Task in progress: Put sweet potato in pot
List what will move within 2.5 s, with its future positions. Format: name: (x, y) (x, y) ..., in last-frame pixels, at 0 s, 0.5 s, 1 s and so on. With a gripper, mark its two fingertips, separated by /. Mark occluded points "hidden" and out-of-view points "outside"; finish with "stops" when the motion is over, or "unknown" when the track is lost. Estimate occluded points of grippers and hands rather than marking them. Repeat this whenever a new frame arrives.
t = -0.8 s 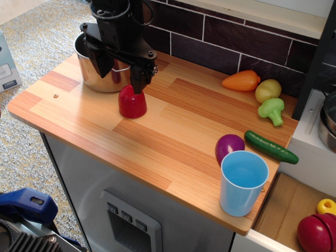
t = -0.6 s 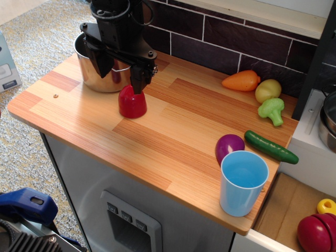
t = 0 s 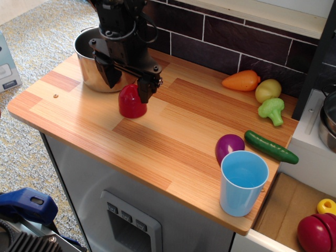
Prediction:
red sweet potato piece: (132, 102) (135, 102) (143, 99) (125, 73) (107, 47) (88, 21)
black robot gripper: (111, 88)/(144, 102) (117, 99)/(150, 112) (126, 108)/(156, 118) (109, 81)/(137, 92) (92, 54)/(118, 65) (74, 27)/(99, 39)

